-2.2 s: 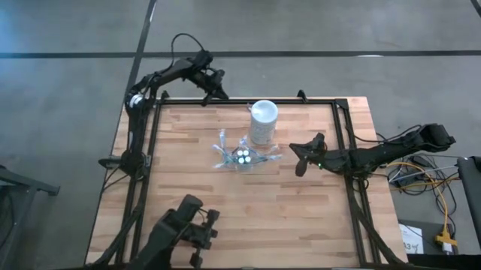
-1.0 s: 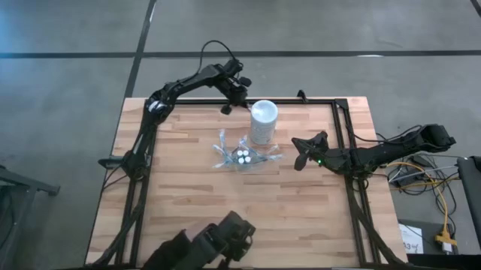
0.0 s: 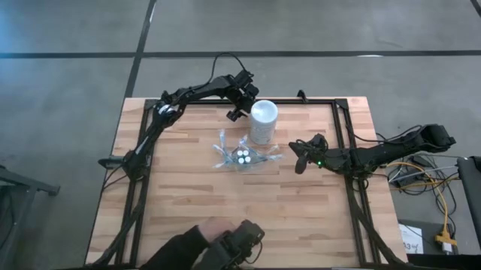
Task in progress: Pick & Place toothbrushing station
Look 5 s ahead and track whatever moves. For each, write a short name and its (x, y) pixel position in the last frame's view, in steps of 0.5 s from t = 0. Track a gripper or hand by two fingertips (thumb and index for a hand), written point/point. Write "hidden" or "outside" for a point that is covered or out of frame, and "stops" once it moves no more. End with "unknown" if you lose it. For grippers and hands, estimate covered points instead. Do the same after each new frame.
wrapped blue toothbrush: (260, 114) (260, 111) (260, 108) (259, 105) (258, 67) (249, 58) (223, 78) (187, 107) (169, 123) (176, 122) (183, 121)
human hand: (231, 237)/(240, 228) (227, 236)/(236, 226) (223, 234)/(232, 224) (219, 232)/(228, 223) (194, 248)/(204, 237) outside outside outside outside outside outside
robot's left gripper: (254, 107)/(247, 115) (250, 114)/(247, 117) (248, 112)/(247, 112) (248, 97)/(248, 97) (242, 69)/(242, 69) (229, 61)/(229, 61) (205, 85)/(205, 85) (183, 122)/(183, 122) (168, 141)/(168, 141) (178, 142)/(178, 142) (188, 137)/(188, 137)
robot's right gripper: (288, 144)/(289, 144) (288, 145)/(288, 145) (288, 145)/(288, 145) (288, 146)/(288, 145) (287, 146)/(288, 146) (287, 147)/(287, 147) (285, 144)/(285, 144) (283, 142)/(284, 141) (286, 115)/(287, 115) (279, 127)/(279, 127) (271, 146)/(271, 146)

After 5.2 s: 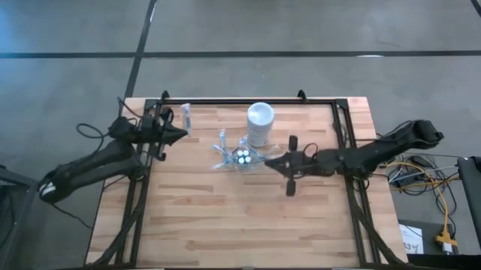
wrapped blue toothbrush: (186, 120) (200, 127) (214, 133) (223, 136) (227, 134) (231, 131) (245, 130) (261, 151) (265, 163) (262, 159) (256, 151)
robot's left gripper: (193, 133)/(193, 133) (206, 136)/(206, 136) (211, 142)/(211, 142) (221, 141)/(221, 141) (224, 140)/(224, 140) (223, 141)/(223, 141) (220, 147)/(219, 149) (206, 142)/(204, 146) (192, 125)/(192, 126) (193, 128)/(193, 128) (192, 163)/(192, 163)
robot's right gripper: (265, 162)/(265, 161) (254, 161)/(254, 161) (246, 149)/(248, 140) (236, 140)/(235, 124) (225, 138)/(224, 125) (225, 134)/(224, 125) (232, 133)/(232, 132) (258, 161)/(257, 161) (263, 170)/(263, 170) (260, 160)/(260, 159) (255, 148)/(255, 147)

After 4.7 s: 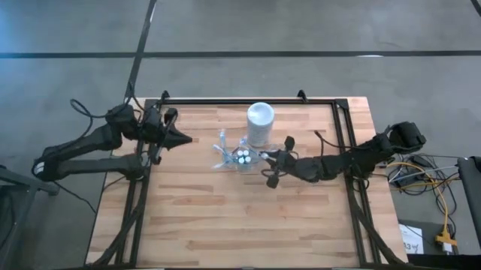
wrapped blue toothbrush: (258, 153) (255, 149) (254, 149) (252, 150) (256, 151) (266, 151) stops
robot's left gripper: (193, 138)/(193, 138) (190, 170)/(190, 170) (188, 173)/(187, 174) (188, 173)/(187, 174) (188, 173)/(188, 174) (188, 173)/(187, 174) (192, 172)/(192, 172) (192, 175)/(192, 175) (189, 176)/(189, 176) (190, 177)/(190, 177) (184, 159)/(184, 160)
robot's right gripper: (259, 154)/(259, 153) (255, 147)/(255, 147) (253, 149)/(254, 149) (252, 150)/(252, 149) (250, 151)/(253, 144) (253, 145)/(257, 136) (280, 193)/(280, 193) (288, 183)/(288, 183) (276, 161)/(276, 161) (267, 152)/(267, 152) (275, 142)/(275, 142)

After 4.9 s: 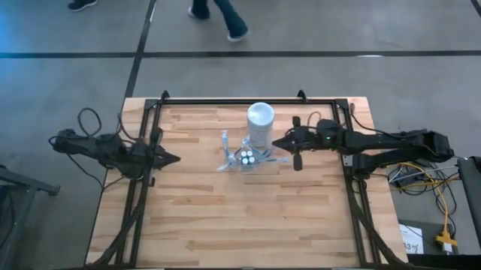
robot's left gripper: (187, 163)/(187, 163) (183, 140)/(183, 140) (144, 115)/(144, 115) (158, 148)/(158, 148) (171, 150)/(171, 150) (182, 156)/(182, 156) (190, 157)/(190, 157) (189, 153)/(189, 154) stops
robot's right gripper: (271, 144)/(271, 144) (286, 130)/(286, 130) (331, 113)/(331, 113) (347, 132)/(347, 132) (318, 138)/(318, 138) (308, 143)/(308, 143) (304, 148)/(304, 148) stops

